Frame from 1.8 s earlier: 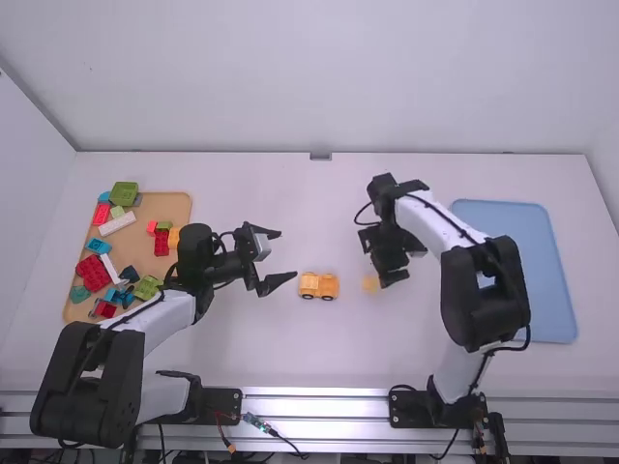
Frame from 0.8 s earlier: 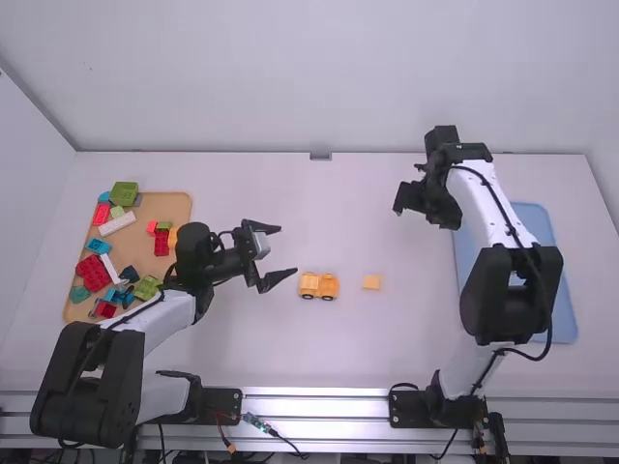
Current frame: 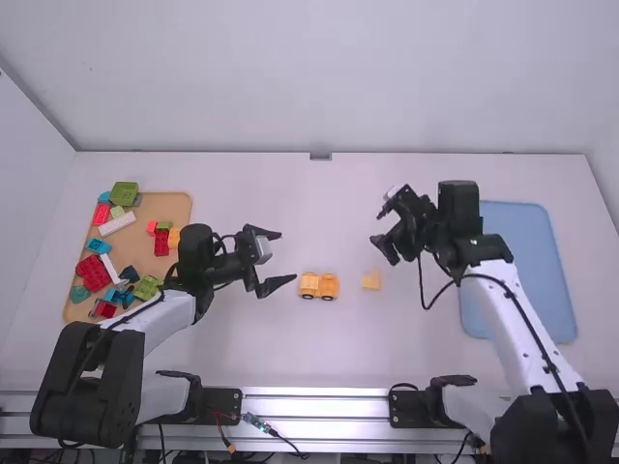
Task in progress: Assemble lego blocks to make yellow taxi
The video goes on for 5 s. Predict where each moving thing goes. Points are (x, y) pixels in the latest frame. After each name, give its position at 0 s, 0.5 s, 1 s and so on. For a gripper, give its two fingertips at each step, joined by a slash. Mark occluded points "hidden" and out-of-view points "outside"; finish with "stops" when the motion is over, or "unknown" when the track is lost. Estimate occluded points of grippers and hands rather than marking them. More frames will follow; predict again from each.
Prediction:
small yellow lego brick: (371, 282) (371, 282) (371, 282) (371, 282) (371, 282) (368, 282) (363, 282) (356, 281) (343, 281) (333, 281) (328, 281)
robot's left gripper: (282, 236)/(295, 274) (287, 246)/(295, 286) (296, 255)/(297, 295) (297, 256)/(298, 296) (297, 256)/(298, 296) (298, 256)/(298, 297) (302, 259)/(303, 299) (317, 261)/(316, 298) (319, 269)/(318, 303) (318, 275)/(318, 296) (318, 275)/(318, 296)
robot's right gripper: (372, 236)/(402, 208) (373, 276)/(392, 241) (367, 292)/(377, 254) (367, 295)/(373, 259) (368, 296)/(373, 264) (369, 287)/(371, 274) (369, 289)/(370, 281) (356, 286)/(356, 277) (335, 283)/(335, 273) (334, 288)/(334, 279) (328, 288)/(328, 278)

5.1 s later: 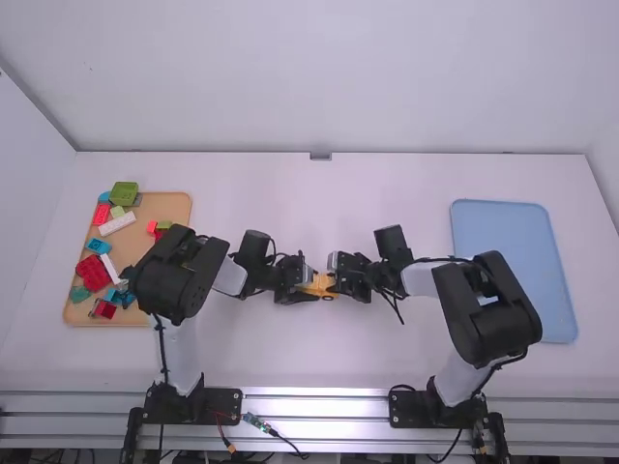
robot's left gripper: (318, 275)/(318, 296) (318, 275)/(318, 296) (319, 277)/(319, 297) (319, 276)/(319, 297) (319, 276)/(319, 297) (318, 275)/(319, 295) (318, 272)/(320, 294) (317, 265)/(320, 300) (301, 252)/(310, 285) (234, 234)/(262, 253) (163, 221)/(200, 222)
robot's right gripper: (328, 287)/(329, 278) (327, 287)/(328, 278) (324, 296)/(327, 266) (330, 274)/(330, 274) (325, 284)/(325, 284) (324, 281)/(324, 281) (337, 255)/(342, 238) (351, 258)/(376, 231) (350, 257)/(378, 230) (355, 247)/(386, 224) (353, 237)/(384, 214)

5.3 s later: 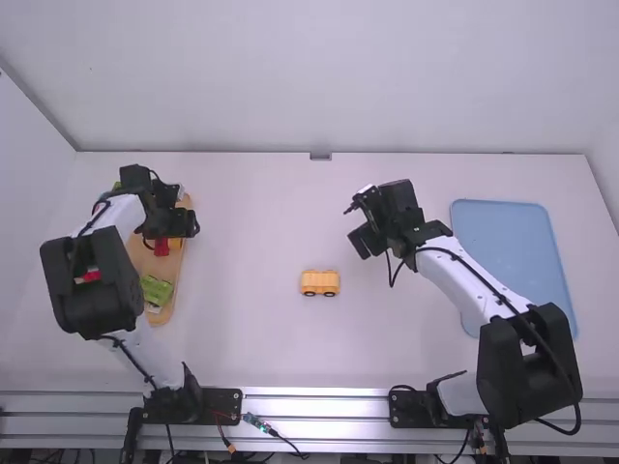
yellow lego roof brick: (175, 238) (175, 238) (175, 238) hidden hidden hidden hidden hidden hidden (237, 230) (269, 250)
robot's left gripper: (171, 229)/(198, 228) (168, 229)/(192, 226) (169, 232)/(191, 229) (165, 233)/(186, 230) (159, 234)/(177, 229) (169, 237)/(184, 235) (168, 236)/(180, 234) (169, 238)/(180, 236) (171, 239)/(178, 237) (194, 220)/(202, 221) (270, 249)/(273, 256)
robot's right gripper: (355, 237)/(386, 213) (361, 233)/(394, 212) (361, 233)/(395, 212) (362, 233)/(395, 212) (362, 233)/(395, 212) (361, 232)/(395, 211) (361, 232)/(395, 211) (361, 232)/(395, 211) (361, 232)/(395, 211) (351, 238)/(379, 213) (343, 281)/(361, 249)

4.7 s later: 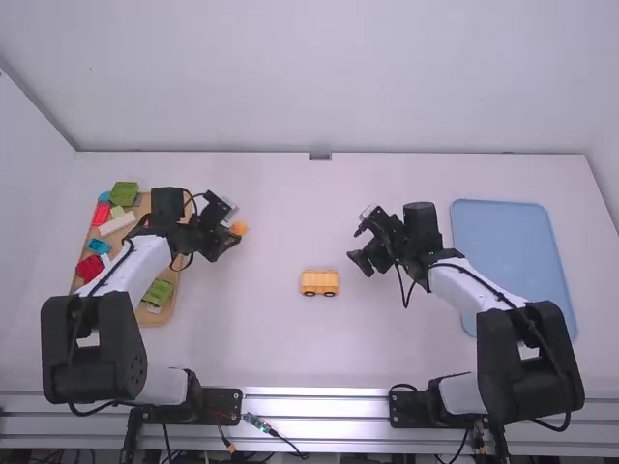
yellow lego roof brick: (237, 230) (290, 263) (295, 276) (301, 274) (307, 274) (309, 275) (311, 277) (315, 279) (315, 277) (317, 276) (322, 276)
robot's left gripper: (231, 232)/(236, 237) (284, 259)/(285, 267) (290, 271)/(290, 280) (299, 269)/(299, 277) (304, 272)/(305, 280) (308, 272)/(308, 280) (307, 275)/(307, 283) (310, 277)/(311, 285) (311, 273)/(311, 281) (309, 274)/(310, 282) (319, 276)/(319, 284)
robot's right gripper: (348, 254)/(373, 227) (342, 293)/(358, 257) (337, 301)/(347, 265) (331, 296)/(336, 262) (318, 302)/(325, 267) (313, 298)/(317, 265) (318, 298)/(322, 263) (318, 296)/(319, 267) (318, 292)/(319, 271) stops

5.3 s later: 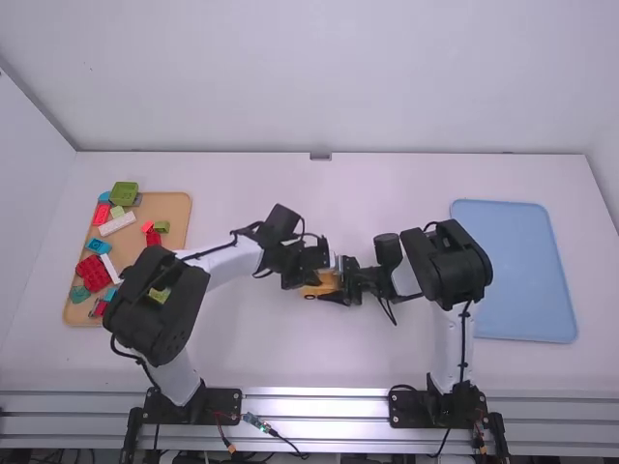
robot's left gripper: (318, 273)/(319, 281) (316, 276)/(316, 284) (318, 276)/(318, 284) (319, 276)/(319, 284) (319, 276)/(320, 284) (319, 276)/(319, 284) (318, 277)/(319, 285) (320, 275)/(321, 283) (320, 274)/(321, 286) (321, 269)/(322, 292) (306, 253)/(309, 289)

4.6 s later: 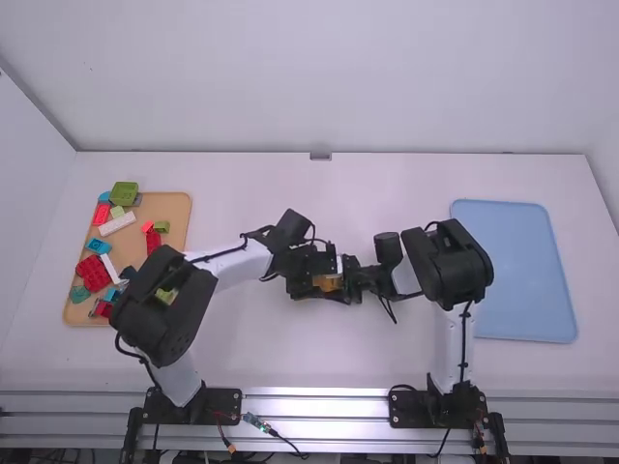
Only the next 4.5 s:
yellow lego car base: (321, 284) (321, 284) (320, 277) (374, 233) hidden hidden hidden (496, 275) stops
small yellow lego brick: (324, 282) (324, 282) (323, 276) (375, 230) hidden hidden hidden (499, 276) stops
yellow lego roof brick: (324, 279) (323, 279) (322, 272) (374, 226) hidden hidden hidden (502, 275) stops
robot's left gripper: (320, 266)/(322, 295) (304, 249)/(305, 286) (278, 248)/(283, 286) (272, 240)/(286, 273) (280, 235)/(297, 266) (285, 235)/(302, 266) (273, 234)/(297, 255) (259, 230)/(295, 248) (233, 238)/(268, 250) (198, 270)/(220, 272)
robot's right gripper: (319, 293)/(319, 273) (319, 293)/(319, 273) (319, 286)/(320, 266) (366, 240)/(380, 227) (470, 236)/(493, 241) (487, 259)/(509, 269) (479, 253)/(519, 270) (425, 243)/(467, 247) (412, 246)/(448, 246) (421, 276)/(445, 277)

